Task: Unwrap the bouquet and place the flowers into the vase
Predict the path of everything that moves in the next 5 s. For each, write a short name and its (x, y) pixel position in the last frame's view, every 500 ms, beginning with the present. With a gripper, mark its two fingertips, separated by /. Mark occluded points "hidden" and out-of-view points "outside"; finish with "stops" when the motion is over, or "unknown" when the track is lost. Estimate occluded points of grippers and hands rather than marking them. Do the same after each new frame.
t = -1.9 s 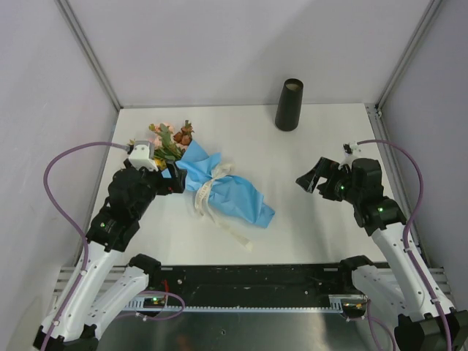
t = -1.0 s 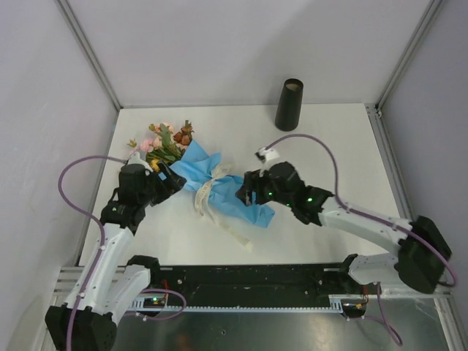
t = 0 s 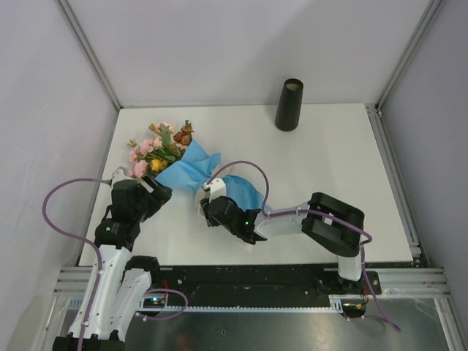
cream ribbon: (214, 199) (214, 199) (214, 199) (214, 197) (222, 194) (227, 192) (228, 190) stops
robot's left gripper: (153, 204)/(169, 190) (162, 203)/(176, 188) (174, 192)/(184, 175) (188, 181)/(188, 180) (188, 179)/(188, 179) (187, 181)/(187, 181) (186, 183)/(186, 183) (185, 189)/(190, 182) (184, 190)/(194, 179) (183, 198)/(191, 189) (181, 198)/(189, 189)
robot's right gripper: (205, 211)/(213, 207) (209, 212)/(213, 210) (207, 209)/(207, 209) (209, 211)/(209, 211) (225, 194)/(225, 194) (278, 166)/(278, 166) (327, 152)/(327, 152) (314, 154)/(319, 156) (254, 158)/(266, 160) (226, 158)/(238, 163) (223, 163)/(234, 171)

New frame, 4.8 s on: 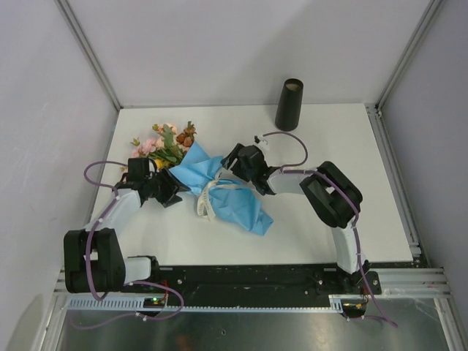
cream ribbon: (230, 188) (230, 187) (229, 186) (232, 183) (246, 178) (260, 178) stops
robot's left gripper: (181, 198)/(189, 189) (181, 198)/(189, 189) (180, 195)/(187, 186) (183, 191)/(183, 191) (183, 191)/(183, 191) (183, 190)/(183, 190) (178, 194)/(185, 185) (179, 196)/(186, 187) (180, 195)/(186, 188) (183, 191)/(183, 191) (181, 188)/(181, 188)
robot's right gripper: (223, 162)/(236, 169) (224, 166)/(228, 169) (225, 155)/(225, 155) (227, 147)/(227, 147) (281, 125)/(281, 125) (286, 137)/(298, 143) (222, 174)/(235, 176) (201, 187)/(211, 191) (198, 184)/(205, 187) (199, 181)/(199, 181) (214, 179)/(214, 179)

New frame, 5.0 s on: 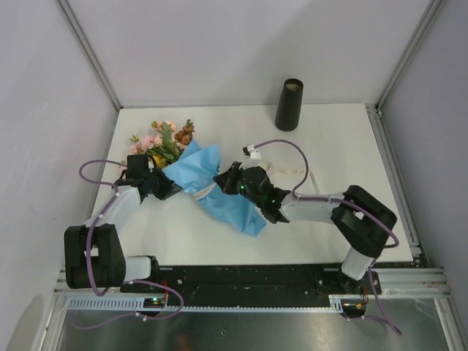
cream ribbon: (260, 178) (258, 174) (256, 170) (296, 167) (325, 149) (346, 137) (354, 161) (342, 178) (334, 180) (333, 180) (333, 171)
blue wrapping paper: (216, 188) (215, 184) (214, 180) (215, 179) (216, 177) stops
robot's left gripper: (180, 188)/(180, 188) (180, 186)/(180, 186) (181, 183)/(181, 183) (181, 183)/(181, 183) (183, 182)/(183, 182) (185, 181)/(185, 181) (184, 179)/(185, 178) (174, 176)/(185, 166) (170, 181)/(183, 171) stops
robot's right gripper: (215, 178)/(215, 178) (237, 159)/(237, 159) (302, 140)/(302, 140) (363, 130)/(363, 130) (408, 79)/(408, 79) (462, 14)/(462, 14) outside (357, 120)/(357, 120) (342, 172)/(348, 181) (343, 178)/(350, 190) (346, 174)/(349, 181)

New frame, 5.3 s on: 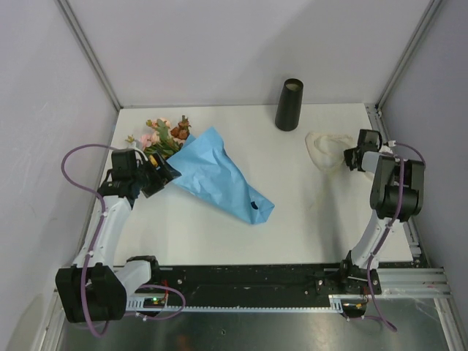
cream ribbon: (333, 154) (335, 145) (337, 136) (339, 127) stops
blue wrapping paper: (217, 177) (217, 177) (217, 177) (216, 178) (212, 186) (208, 194) (205, 200) (203, 204) (203, 205) (213, 196) (216, 196)
robot's left gripper: (163, 185)/(179, 174) (159, 186)/(175, 175) (158, 182)/(174, 172) (158, 182)/(177, 172) (158, 166)/(176, 156) (161, 173)/(177, 162) (167, 209)/(177, 197) (160, 220)/(168, 208) (161, 223)/(169, 212) (158, 215)/(166, 204) (153, 216)/(161, 205)
robot's right gripper: (347, 158)/(347, 158) (351, 113)/(352, 117) (340, 116)/(346, 130) (261, 144)/(267, 147) (224, 178)/(229, 178) (214, 213)/(221, 210) (213, 214)/(227, 204) (209, 204)/(223, 188) (214, 194)/(216, 191) (247, 149)/(247, 149) (262, 146)/(262, 146)

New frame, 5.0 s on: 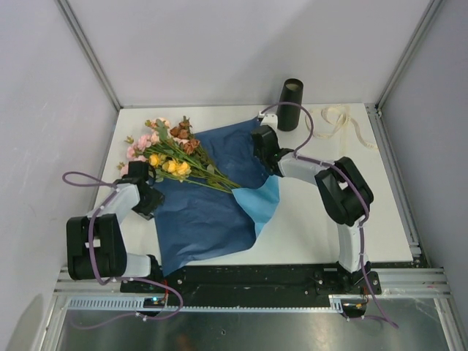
blue wrapping paper: (216, 196) (217, 192) (218, 190) (219, 189) (220, 188) (222, 189) (221, 189) (223, 189) (227, 191) stops
robot's left gripper: (153, 215)/(160, 204) (149, 195)/(159, 182) (149, 189)/(168, 176) stops
robot's right gripper: (262, 145)/(262, 145) (263, 140)/(266, 140) (245, 138)/(262, 135) (233, 177)/(249, 169) (269, 185)/(283, 180) (305, 202)/(320, 202) (277, 174)/(289, 174) (254, 180)/(257, 180) (290, 213)/(293, 213) (290, 211)/(294, 212) (255, 172)/(262, 170)

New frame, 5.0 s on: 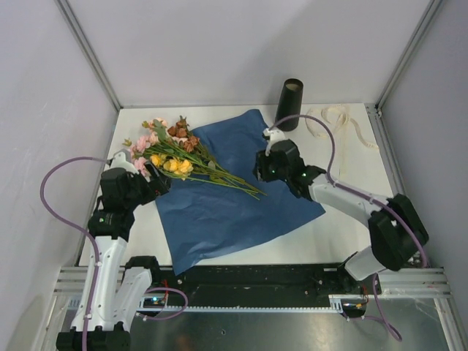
pink flower stem: (171, 156) (171, 156) (171, 156) (171, 156) (170, 153) (165, 146) (161, 139) (154, 142) (164, 130) (192, 130) (201, 135)
robot's left gripper: (149, 189)/(170, 179) (149, 189)/(170, 179) (149, 189)/(170, 179) (149, 190)/(170, 180) (149, 190)/(170, 180) (153, 190)/(172, 179) (172, 165)/(183, 152) (179, 151)/(182, 147) (192, 151)/(192, 151) (212, 175)/(212, 175) (215, 180)/(215, 180)
robot's right gripper: (254, 172)/(262, 170) (224, 167)/(233, 163) (224, 175)/(232, 171) (224, 174)/(230, 171) (225, 170)/(225, 170) (220, 159)/(220, 159) (216, 158)/(216, 158) (209, 178)/(209, 178) (208, 184)/(214, 179) (209, 151)/(218, 143) (197, 146)/(207, 140)

